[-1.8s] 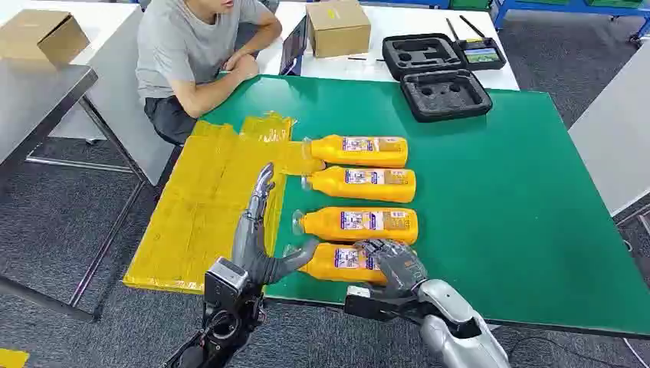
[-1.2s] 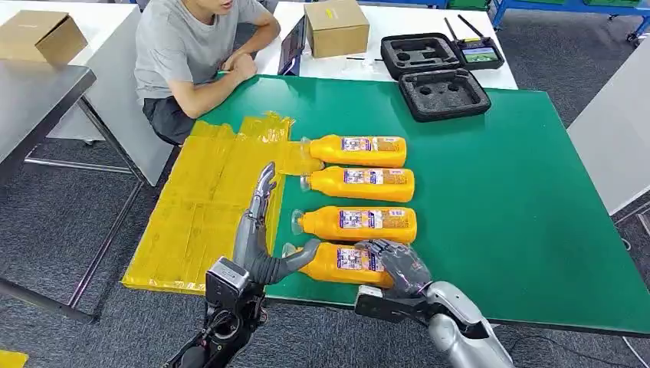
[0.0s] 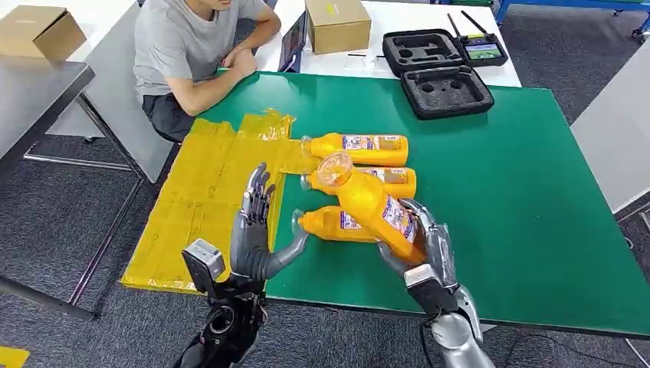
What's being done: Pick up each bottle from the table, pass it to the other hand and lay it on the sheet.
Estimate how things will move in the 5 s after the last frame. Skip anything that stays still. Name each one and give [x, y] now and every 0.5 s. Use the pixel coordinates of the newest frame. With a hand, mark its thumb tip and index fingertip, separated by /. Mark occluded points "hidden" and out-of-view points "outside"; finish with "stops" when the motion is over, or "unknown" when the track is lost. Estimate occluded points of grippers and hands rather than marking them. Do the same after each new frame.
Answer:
orange detergent bottle: [374, 208] [359, 211] [340, 213] [327, 212] [325, 209] [324, 208] [320, 209] [311, 214] [304, 221] stops
left robot hand: [304, 232]/[264, 164] [306, 239]/[274, 175] [313, 241]/[281, 185] [319, 239]/[282, 188] [319, 240]/[281, 187] [326, 245]/[287, 191] [332, 250]/[294, 194] [329, 249]/[299, 188] [325, 246]/[304, 183] [323, 243]/[306, 191] [321, 240]/[308, 199]
right robot hand: [381, 244]/[400, 201] [366, 248]/[382, 202] [348, 251]/[360, 201] [335, 248]/[346, 198] [334, 245]/[344, 196] [334, 246]/[344, 197] [330, 250]/[340, 199] [325, 258]/[330, 204] [320, 263]/[326, 204] [319, 262]/[335, 193] [317, 261]/[343, 182]

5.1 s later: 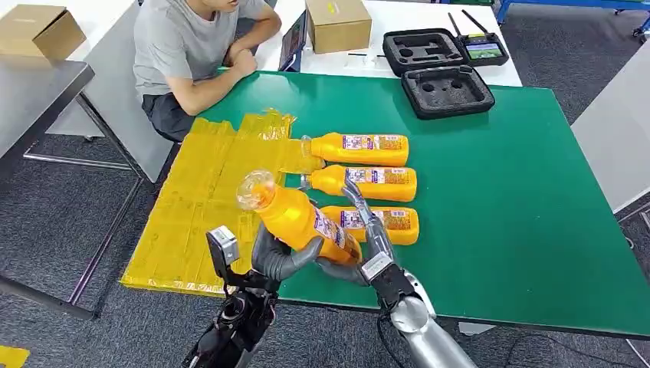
orange detergent bottle: [302, 221] [283, 203] [279, 195] [257, 186] [233, 187] [227, 201] [224, 211] stops
left robot hand: [321, 240]/[308, 199] [309, 216]/[300, 179] [292, 214]/[294, 167] [268, 208]/[274, 157] [247, 208]/[255, 162] [242, 222]/[254, 180] [239, 231]/[254, 193] [239, 233]/[253, 195] [241, 233]/[254, 185] [240, 235]/[254, 184] [238, 249]/[249, 190]
right robot hand: [316, 260]/[345, 181] [322, 250]/[353, 175] [329, 254]/[364, 181] [333, 257]/[371, 185] [334, 258]/[373, 186] [336, 258]/[375, 188] [336, 259]/[376, 189] [335, 258]/[376, 188] [337, 258]/[377, 190] [340, 264]/[375, 199] [344, 263]/[377, 200]
human hand on the left: [245, 53]/[254, 65] [245, 53]/[254, 65] [245, 53]/[254, 65] [245, 53]/[254, 65] [245, 53]/[254, 65] [245, 53]/[254, 65] [245, 53]/[254, 65] [245, 53]/[254, 65] [245, 53]/[254, 65] [245, 53]/[254, 65] [245, 99]/[247, 114]

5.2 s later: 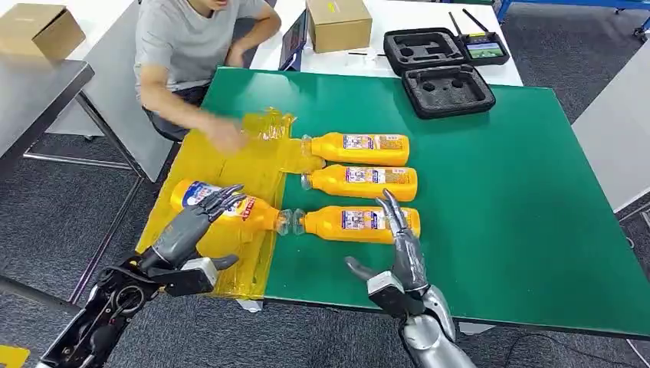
orange detergent bottle: [226, 206] [235, 147] [242, 108] stops
orange detergent bottle: [359, 224] [360, 222] [361, 222] [360, 221] [359, 220] [356, 220] [347, 220] [349, 202] [358, 181] [342, 185] [316, 204]
left robot hand: [237, 258]/[245, 195] [267, 273]/[267, 202] [288, 283]/[285, 209] [296, 291]/[296, 215] [301, 295]/[304, 216] [302, 302]/[304, 226] [296, 287]/[284, 210] [279, 251]/[244, 174] [268, 224]/[228, 154] [303, 228]/[275, 168] [333, 242]/[296, 191]
right robot hand: [346, 259]/[380, 197] [364, 250]/[375, 194] [375, 242]/[384, 191] [376, 242]/[383, 195] [375, 240]/[380, 197] [377, 238]/[375, 202] [371, 244]/[367, 204] [369, 238]/[374, 196] [367, 225]/[384, 184] [355, 233]/[371, 185] [336, 249]/[346, 200]
human hand on the left: [246, 132]/[242, 148] [221, 119]/[220, 133] [234, 71]/[234, 86] [234, 59]/[234, 74] [219, 44]/[225, 54] [226, 50]/[234, 58] stops

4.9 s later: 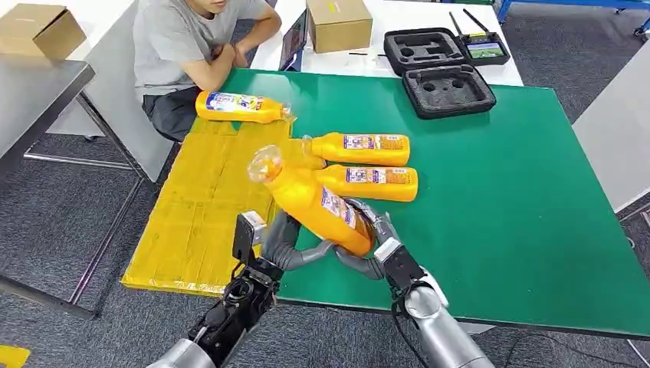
orange detergent bottle: [316, 203] [316, 204] [317, 205] [317, 206] [319, 205] [312, 195] [283, 169] [223, 155] [210, 167] [220, 198] [232, 203]
left robot hand: [333, 243]/[296, 191] [331, 240]/[298, 191] [330, 237]/[300, 191] [328, 234]/[302, 191] [330, 233]/[301, 189] [322, 221]/[296, 176] [286, 192]/[285, 145] [226, 177]/[240, 135] [210, 188]/[233, 153] [213, 217]/[243, 187] [222, 221]/[252, 190]
right robot hand: [336, 249]/[346, 199] [334, 250]/[345, 202] [333, 252]/[344, 204] [331, 253]/[342, 206] [327, 260]/[342, 196] [327, 261]/[347, 195] [331, 259]/[353, 196] stops

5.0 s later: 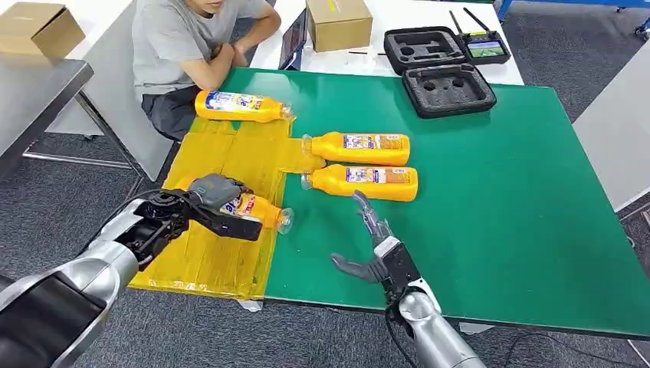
orange detergent bottle: [232, 203] [232, 203] [232, 203] [232, 203] [232, 203] [231, 203] [230, 188] [227, 128] stops
orange detergent bottle: [362, 183] [362, 183] [364, 185] [366, 187] [373, 219] [381, 261] stops
orange detergent bottle: [357, 149] [357, 149] [357, 149] [357, 149] [357, 149] [357, 149] [357, 149] [359, 152] [367, 166] [372, 182] [376, 195]
left robot hand: [222, 221]/[252, 190] [223, 223]/[257, 187] [231, 218]/[253, 173] [239, 214]/[248, 159] [241, 223]/[244, 161] [245, 243]/[242, 173] [265, 263]/[249, 178] [270, 269]/[253, 184] [262, 270]/[242, 187] stops
right robot hand: [332, 255]/[356, 192] [332, 254]/[355, 190] [332, 258]/[356, 193] [331, 261]/[357, 197] [330, 262]/[357, 197] [332, 259]/[362, 194] [345, 254]/[381, 188] [349, 270]/[366, 209] [360, 283]/[372, 235] [377, 282]/[384, 229] [392, 277]/[397, 218]
human hand on the left: [225, 47]/[233, 55] [245, 20]/[251, 35] [280, 83]/[281, 101] [315, 145]/[311, 167] [333, 199]/[326, 222] [318, 226]/[310, 248] [231, 167]/[224, 184] [241, 117]/[240, 133] [316, 151]/[312, 170] [285, 97]/[286, 112] [245, 40]/[252, 51]

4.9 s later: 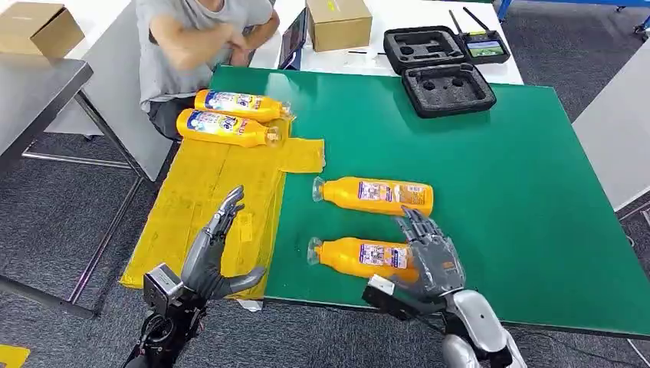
orange detergent bottle: [380, 259] [379, 256] [379, 252] [379, 244] [378, 239] [369, 241] [364, 241] [380, 213] [382, 193] [348, 208] [340, 213]
orange detergent bottle: [376, 195] [376, 195] [376, 194] [376, 196] [377, 198] [378, 208] [379, 213] stops
left robot hand: [264, 269]/[243, 187] [266, 268]/[245, 187] [269, 268]/[247, 187] [272, 266]/[252, 186] [276, 263]/[257, 183] [270, 246]/[244, 169] [265, 235]/[233, 161] [266, 237]/[242, 172] [314, 267]/[303, 217] [312, 265]/[303, 211] [312, 261]/[298, 206]
right robot hand: [391, 278]/[396, 218] [393, 275]/[401, 219] [396, 273]/[405, 220] [397, 267]/[405, 224] [398, 262]/[403, 227] [392, 270]/[396, 231] [387, 275]/[393, 234] [396, 258]/[411, 213] [392, 241]/[413, 196] [368, 251]/[382, 203] [360, 255]/[373, 208]
human hand on the left: [239, 36]/[247, 47] [269, 56]/[273, 68] [300, 76]/[299, 89] [321, 135]/[314, 154] [333, 178]/[323, 201] [335, 185]/[325, 205] [333, 132]/[329, 150] [225, 51]/[222, 65] [225, 47]/[233, 55] stops

